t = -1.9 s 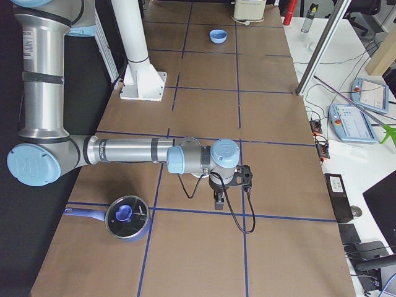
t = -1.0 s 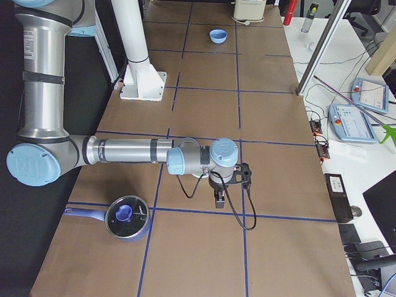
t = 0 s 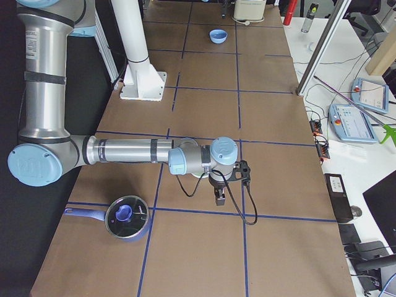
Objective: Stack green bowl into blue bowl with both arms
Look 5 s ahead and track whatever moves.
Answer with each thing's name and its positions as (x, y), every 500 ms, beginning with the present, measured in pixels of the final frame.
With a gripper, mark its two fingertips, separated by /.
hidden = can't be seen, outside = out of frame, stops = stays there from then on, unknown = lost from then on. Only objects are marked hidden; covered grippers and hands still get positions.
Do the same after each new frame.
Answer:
blue bowl: (218, 36) (218, 36) (219, 37) (219, 37) (223, 54) (221, 69) (215, 81) (214, 82) stops
robot's left gripper: (224, 17)/(222, 22) (219, 29)/(218, 34) (217, 34)/(216, 37) (219, 36)/(219, 36) (225, 51)/(225, 51) (214, 74)/(214, 74) (211, 79)/(211, 79) (210, 79)/(210, 80) (218, 55)/(217, 61) (231, 15)/(228, 21) outside/(221, 4)
robot's right gripper: (216, 181)/(218, 201) (215, 181)/(217, 202) (214, 182)/(216, 202) (214, 182)/(216, 202) (214, 182)/(216, 202) (214, 181)/(216, 202) (214, 182)/(216, 202) (215, 181)/(218, 201) (219, 173)/(221, 193) (222, 162)/(223, 181) (217, 161)/(216, 179)

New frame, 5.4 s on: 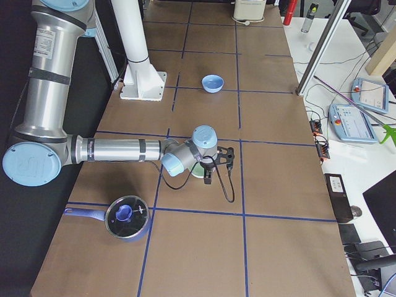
green bowl: (200, 168) (201, 166) (203, 163) (213, 141) (213, 116) (213, 91) (213, 79) stops
robot's right gripper: (208, 163)/(206, 181) (201, 174)/(200, 190) (201, 177)/(200, 183) (211, 152)/(211, 153) (221, 101)/(220, 102) (211, 86)/(211, 87) (209, 87)/(208, 88) (209, 89)/(209, 90) (214, 83)/(211, 90) (234, 92)/(233, 104) (240, 138)/(245, 155)

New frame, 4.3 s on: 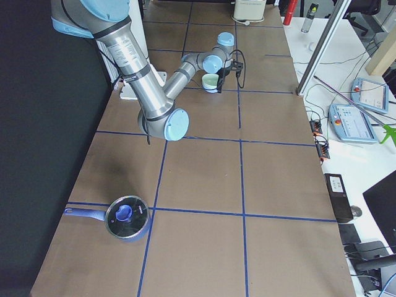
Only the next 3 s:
robot's left gripper: outside/(221, 2) outside/(220, 2) outside/(216, 3) outside/(211, 1) stops
robot's right gripper: (223, 83)/(220, 93) (242, 113)/(244, 128) (226, 166)/(232, 184) (196, 200)/(199, 221) stops

